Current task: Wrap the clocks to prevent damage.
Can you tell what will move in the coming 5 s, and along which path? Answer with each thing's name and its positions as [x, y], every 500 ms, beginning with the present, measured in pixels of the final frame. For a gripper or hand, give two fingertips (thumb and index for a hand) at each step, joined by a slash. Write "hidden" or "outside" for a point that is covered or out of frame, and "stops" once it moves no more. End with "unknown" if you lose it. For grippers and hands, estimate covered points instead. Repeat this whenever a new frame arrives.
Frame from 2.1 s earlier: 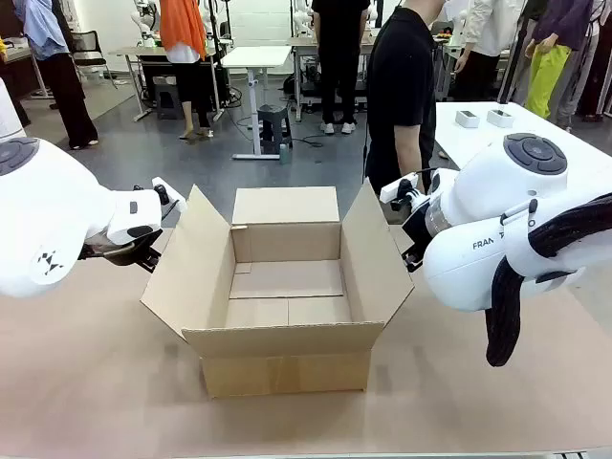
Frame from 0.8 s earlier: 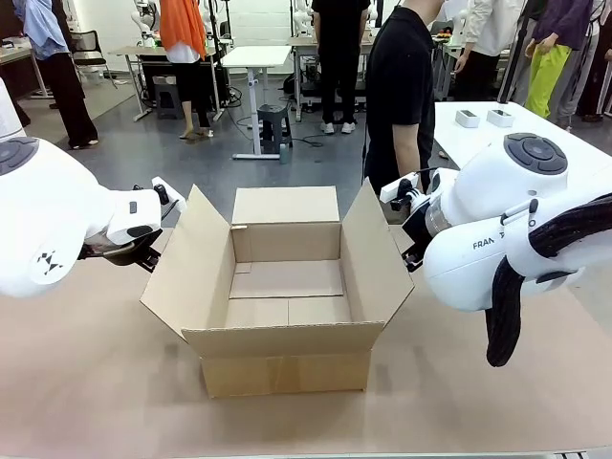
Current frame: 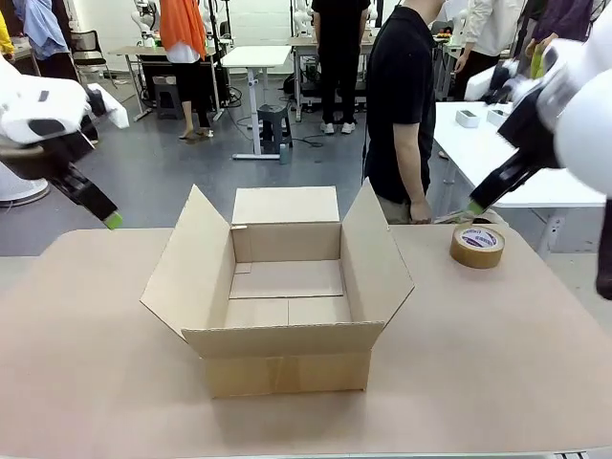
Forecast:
small white clock: [468, 119] [468, 119] [468, 119] [468, 119] [468, 119] [468, 119] [468, 119] [468, 119] hidden [517, 140] [518, 143]
small white clock: [500, 118] [500, 118] [500, 118] [500, 118] [500, 118] [500, 118] [514, 122] [536, 135] [540, 144] stops
hand on the left: [429, 220]/[424, 230] [429, 220]/[424, 230] [430, 219]/[425, 230] [451, 169]/[446, 181] [510, 111]/[514, 117] [510, 113]/[516, 117] [523, 118]/[531, 123] [545, 131]/[555, 136] [549, 138]/[559, 144] [559, 145]/[568, 152] [584, 160]/[591, 167]
hand on the right: outside outside outside outside outside outside [460, 120]/[475, 114] [459, 121]/[473, 115] outside [514, 131]/[529, 127] [520, 128]/[532, 125]
robot's left gripper: [116, 225]/[85, 199] [102, 213]/[69, 187] [103, 215]/[76, 190] [55, 183]/[71, 165] outside/[38, 158] [1, 174]/[35, 158] outside/[35, 163] [21, 176]/[27, 173] [19, 176]/[28, 172] [22, 173]/[22, 173] [22, 173]/[22, 173]
robot's right gripper: [514, 182]/[475, 209] [538, 157]/[494, 187] [528, 163]/[491, 190] [542, 148]/[541, 159] [561, 143]/[576, 157] [563, 150]/[578, 165] [565, 151]/[581, 166] [561, 157]/[572, 169] [560, 165]/[562, 168] [561, 170]/[561, 170] [563, 171]/[563, 171]

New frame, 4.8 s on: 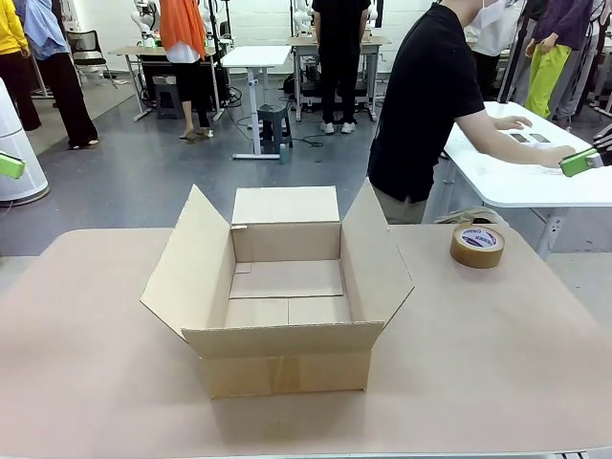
small white clock: [518, 143] [518, 143] [518, 143] [518, 143] [518, 143] [518, 143] [512, 143] [505, 143] hidden hidden hidden
small white clock: [540, 144] [540, 144] [540, 144] [540, 144] [540, 144] [540, 144] [533, 144] [526, 144] hidden hidden hidden
bubble wrap sheet: [535, 153] [535, 153] [537, 149] [533, 150] [528, 150] [524, 151] [517, 149] [511, 146] [515, 149] stops
hand on the left: [569, 153]/[578, 161] [606, 171]/[610, 176] [609, 153]/[610, 163] [569, 162]/[574, 168] [528, 171]/[536, 173] [488, 181]/[498, 179] [479, 171]/[489, 169] [470, 162]/[480, 159] [531, 153]/[543, 152] [554, 158]/[566, 158] outside
robot's left gripper: [21, 172]/[21, 171] [22, 173]/[22, 173] [64, 154]/[64, 154] [163, 149]/[163, 148] [180, 192]/[180, 192] [180, 193]/[180, 193] [184, 196]/[183, 196] [206, 211]/[206, 211] [196, 232]/[196, 232] [180, 253]/[180, 253] [187, 267]/[187, 267]
robot's right gripper: [562, 171]/[563, 171] [563, 171]/[563, 171] [494, 160]/[494, 160] [384, 163]/[384, 163] [367, 203]/[366, 203] [366, 206]/[365, 206] [365, 208]/[364, 208] [363, 227]/[363, 227] [385, 234]/[385, 234] [401, 269]/[401, 269] [394, 289]/[394, 289]

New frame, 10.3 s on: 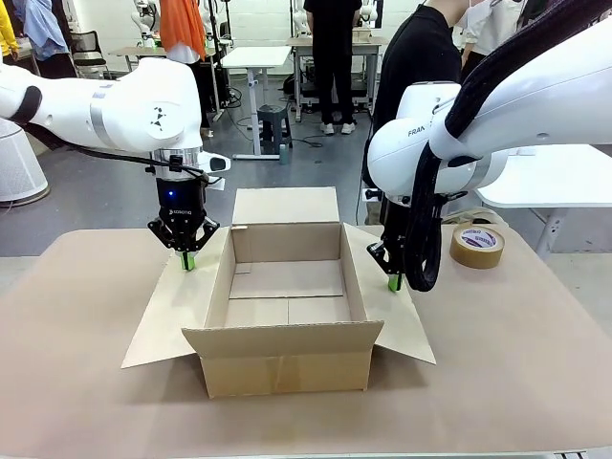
hand on the left: outside outside outside outside outside outside outside outside [518, 154]/[531, 153] [509, 151]/[520, 154] [507, 151]/[518, 155]

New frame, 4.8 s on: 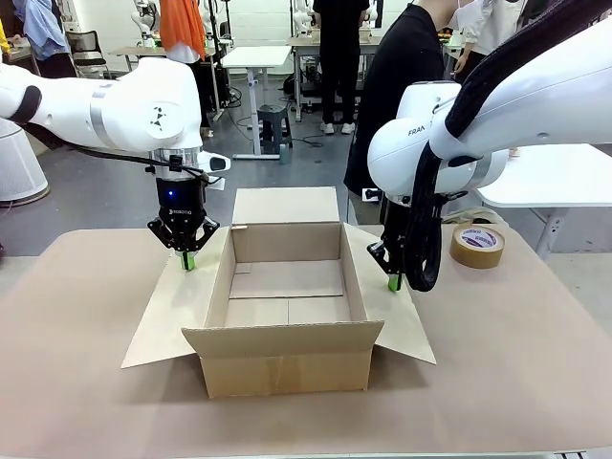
bubble wrap sheet: hidden hidden hidden hidden hidden hidden [377, 161] [319, 166] [293, 257] [289, 291] [289, 291]
hand on the left: [508, 151]/[518, 155] [507, 151]/[517, 155] [507, 151]/[517, 155] [507, 151]/[517, 155] outside outside [352, 146]/[341, 166] [301, 145]/[280, 166] [272, 236]/[249, 257] [265, 256]/[244, 275] [244, 201]/[240, 214]
hand on the right: outside outside outside outside outside outside outside [339, 144]/[362, 166] [311, 227]/[338, 250] [316, 250]/[342, 270] [355, 221]/[362, 230]

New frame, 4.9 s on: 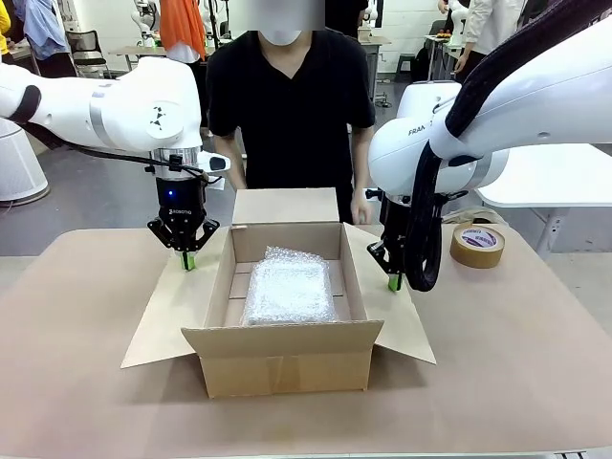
hand on the left: [245, 199]/[240, 212] [243, 210]/[239, 223] [244, 213]/[240, 227] [248, 215]/[243, 229] [252, 219]/[245, 232] [259, 210]/[254, 221] [273, 205]/[259, 221] [264, 257]/[238, 286] [273, 269]/[251, 295] [274, 274]/[251, 298] [273, 277]/[251, 299]
hand on the right: [355, 222]/[362, 230] [356, 218]/[362, 229] [350, 219]/[357, 230] [334, 220]/[340, 230] [313, 220]/[317, 228] [296, 221]/[297, 229] [296, 223]/[297, 235] [296, 224]/[297, 236] [296, 221]/[303, 228] [352, 219]/[357, 231] [351, 219]/[355, 231]
robot's left gripper: [189, 268]/[188, 268] [188, 256]/[188, 256] [154, 206]/[154, 206] [97, 207]/[97, 207] [93, 215]/[93, 215] [105, 235]/[105, 235] stops
robot's right gripper: [394, 287]/[394, 287] [397, 274]/[397, 275] [473, 227]/[473, 227] [540, 236]/[540, 237] [552, 260]/[553, 261] [546, 268]/[547, 268] stops

